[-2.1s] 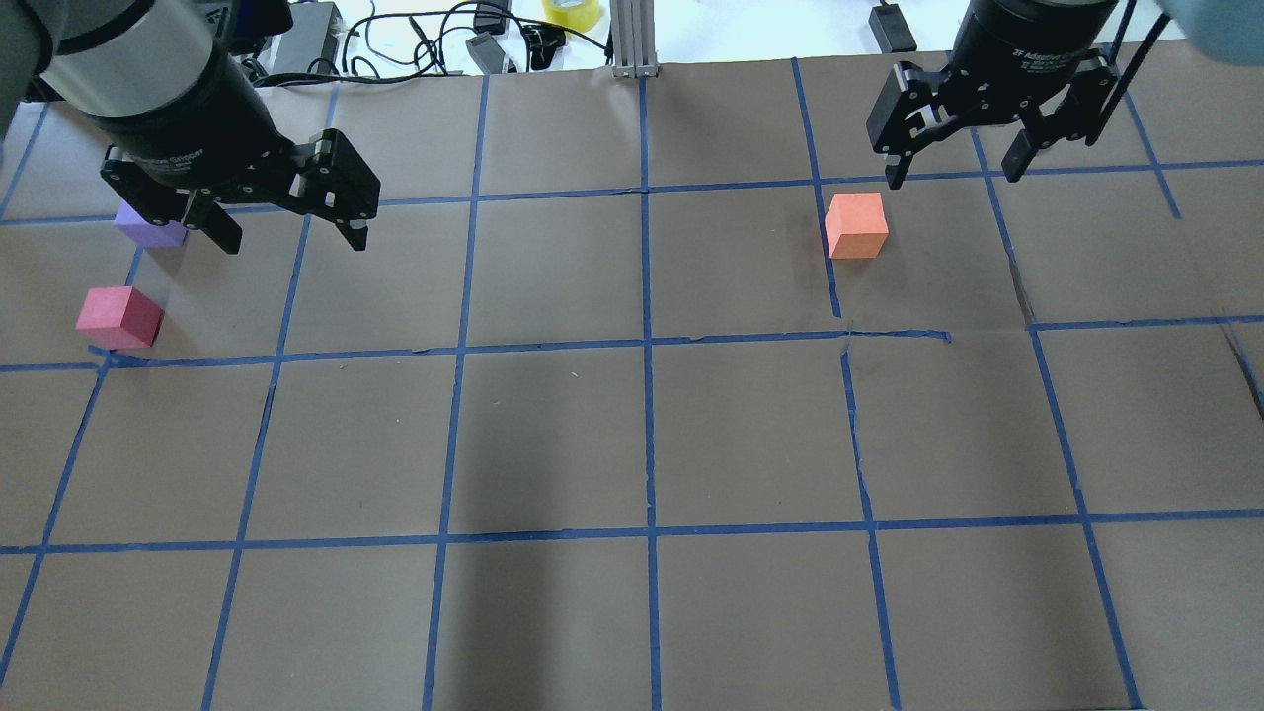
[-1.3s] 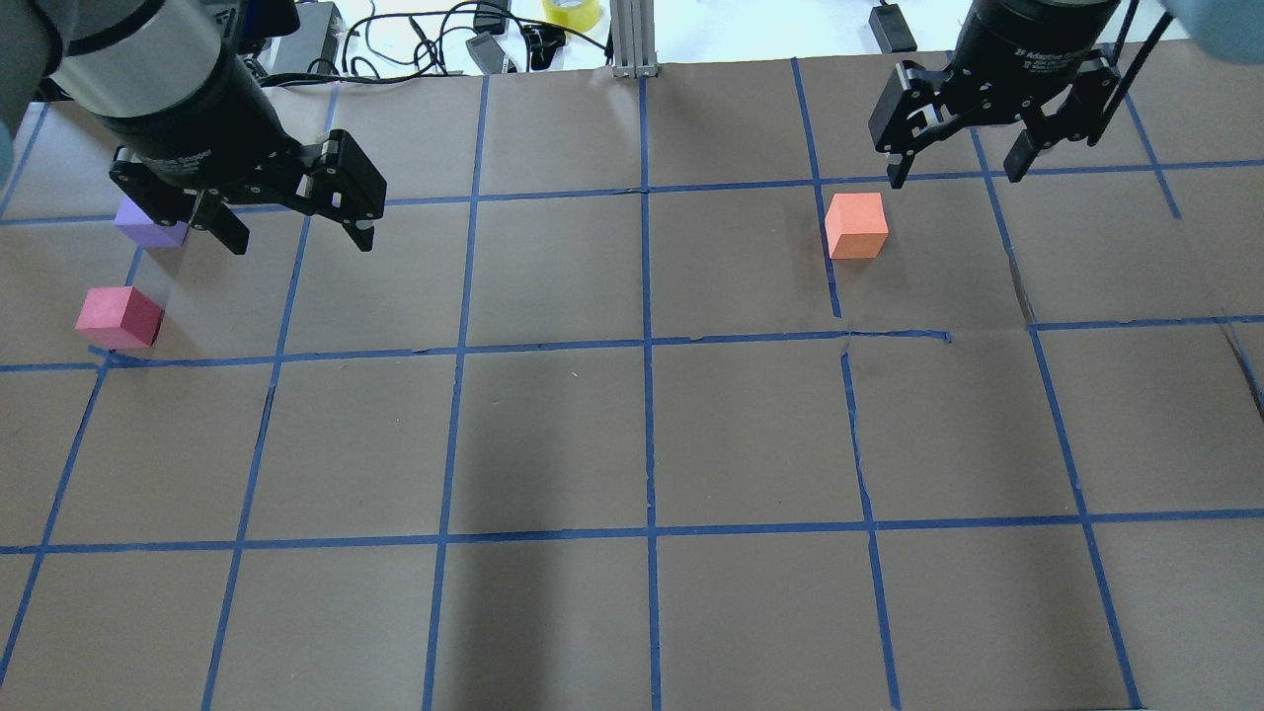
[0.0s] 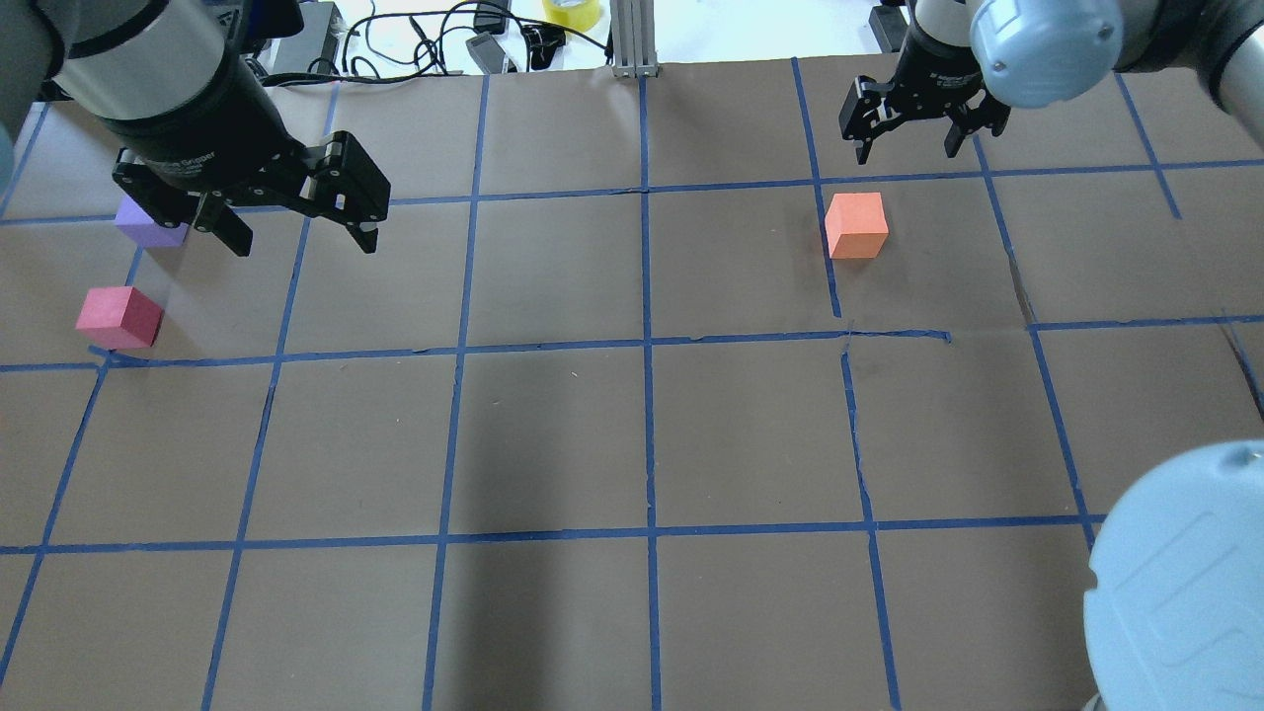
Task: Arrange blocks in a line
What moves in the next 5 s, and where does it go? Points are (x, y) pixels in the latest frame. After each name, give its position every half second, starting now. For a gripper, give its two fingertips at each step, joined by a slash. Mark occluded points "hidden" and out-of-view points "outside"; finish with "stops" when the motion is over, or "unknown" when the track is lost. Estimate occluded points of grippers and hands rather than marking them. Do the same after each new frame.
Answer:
orange block: (855, 225) (855, 225) (856, 227) (851, 219) (800, 210) (676, 228) (623, 251) (613, 272) stops
robot's right gripper: (865, 158)/(946, 152) (841, 183)/(912, 179) (832, 211)/(899, 207) (836, 230)/(885, 227) (794, 198)/(835, 197) (654, 213)/(694, 217) (596, 260)/(636, 264) (598, 276)/(637, 275) (603, 280)/(641, 281) (607, 279)/(645, 279) (598, 261)/(658, 261)

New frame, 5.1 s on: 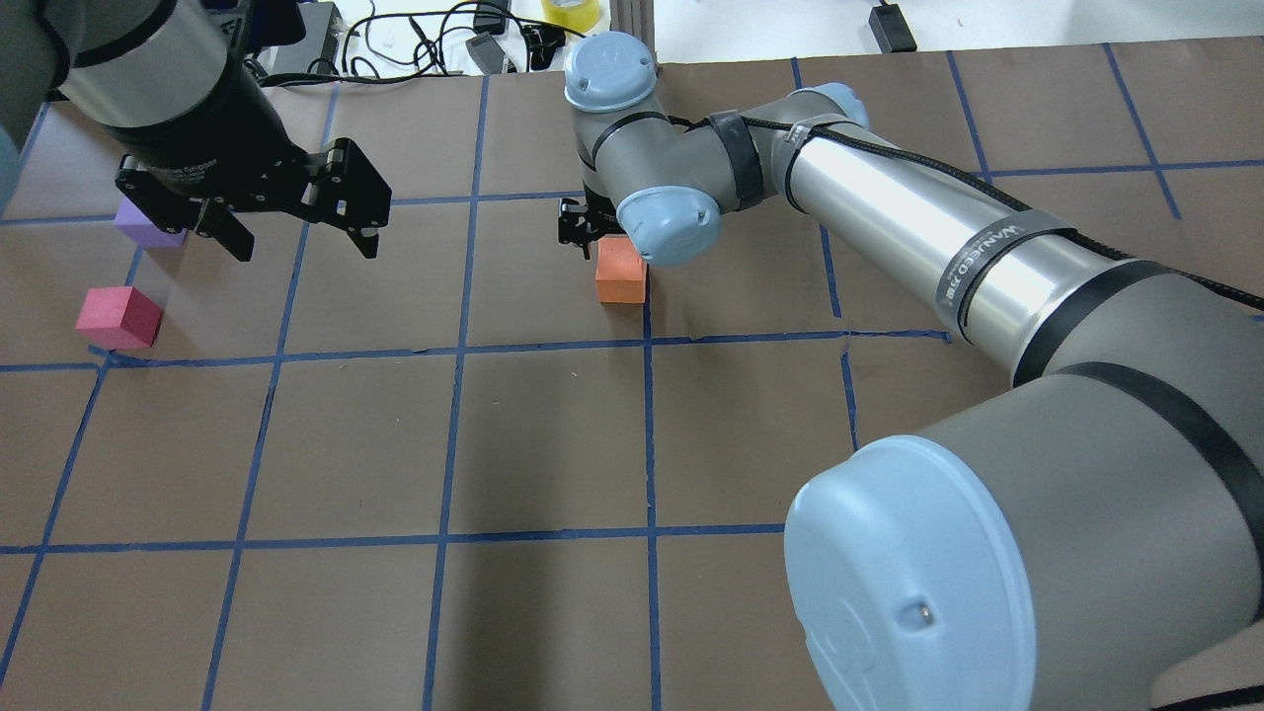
robot's left gripper: (256, 252)/(370, 247) (255, 244)/(369, 240) (275, 227)/(384, 221) (314, 195)/(416, 185) (315, 196)/(418, 187) (318, 199)/(421, 190) (316, 199)/(419, 190) (318, 212)/(421, 203) (400, 223)/(483, 213) (515, 229)/(587, 217) (582, 256)/(648, 241)
robot's right gripper: (598, 253)/(663, 254) (672, 192)/(746, 194) (781, 169)/(873, 166) (851, 166)/(959, 166) (876, 167)/(985, 165) stops

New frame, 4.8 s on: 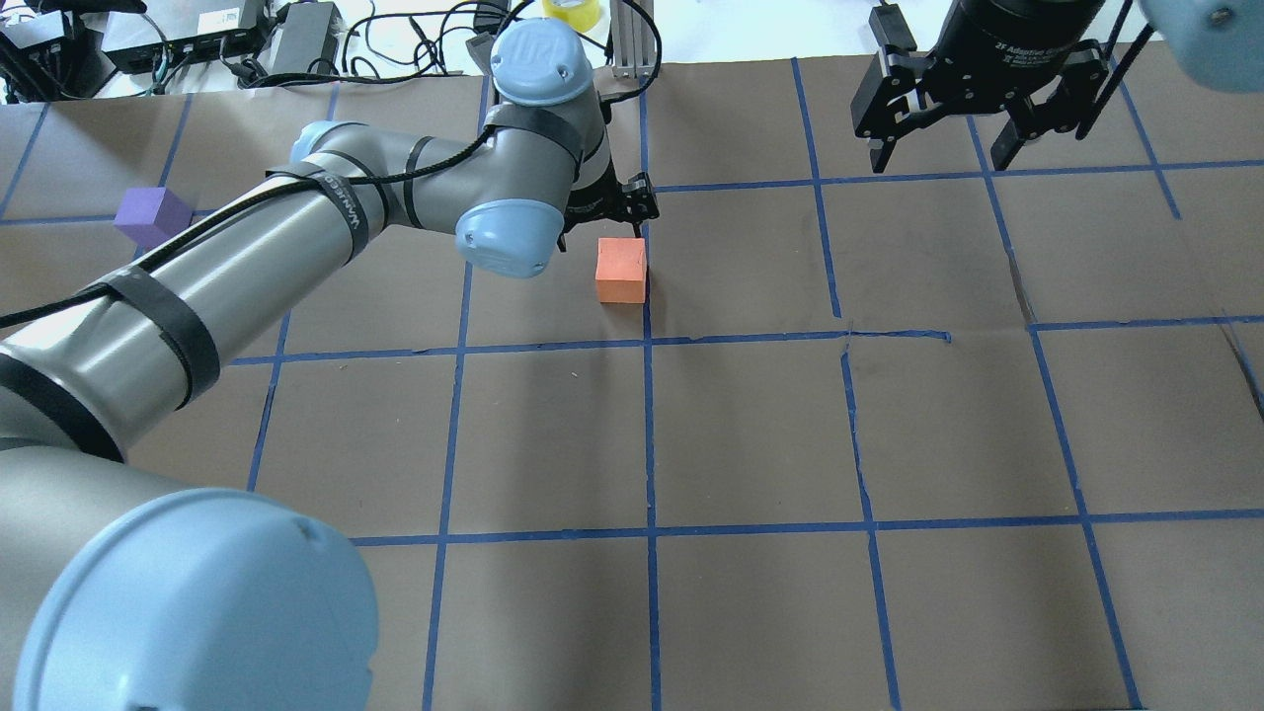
orange block: (622, 271) (622, 271) (622, 271) (620, 268) (583, 255) (439, 250) (295, 246) (151, 241) (105, 241) (96, 246) (110, 251)
robot's left gripper: (566, 243)/(634, 229) (588, 268)/(652, 254) (592, 278)/(655, 265) (608, 273)/(645, 268) (570, 258)/(608, 253) (448, 238)/(489, 231) (289, 230)/(330, 222) (142, 247)/(182, 241) (75, 242)/(116, 239) (85, 250)/(125, 247) (98, 256)/(136, 254)

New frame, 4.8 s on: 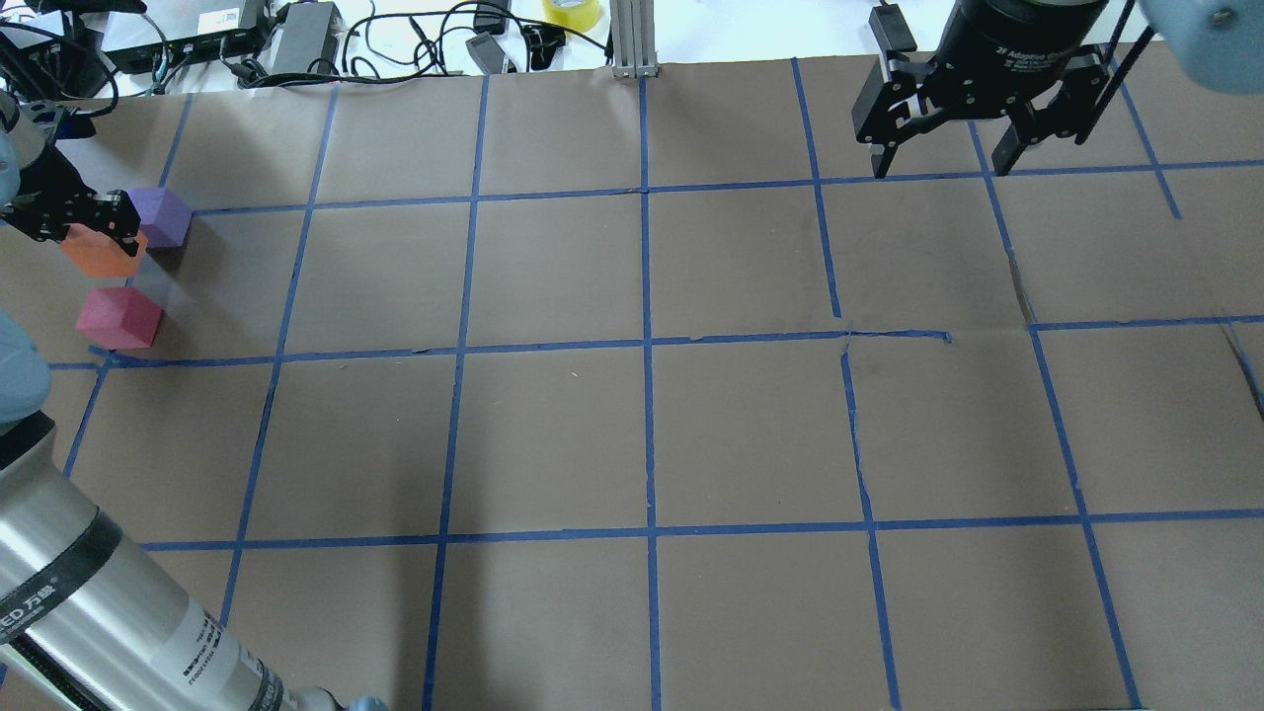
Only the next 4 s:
orange block: (103, 249) (119, 254) (134, 258) stops
robot's left gripper: (93, 254)/(132, 251) (112, 261)/(149, 259) (124, 264)/(161, 261) (130, 268)/(166, 267) (107, 260)/(166, 264) (40, 231)/(112, 236) (39, 215)/(124, 212) (194, 172)/(296, 171) (279, 191)/(387, 194)

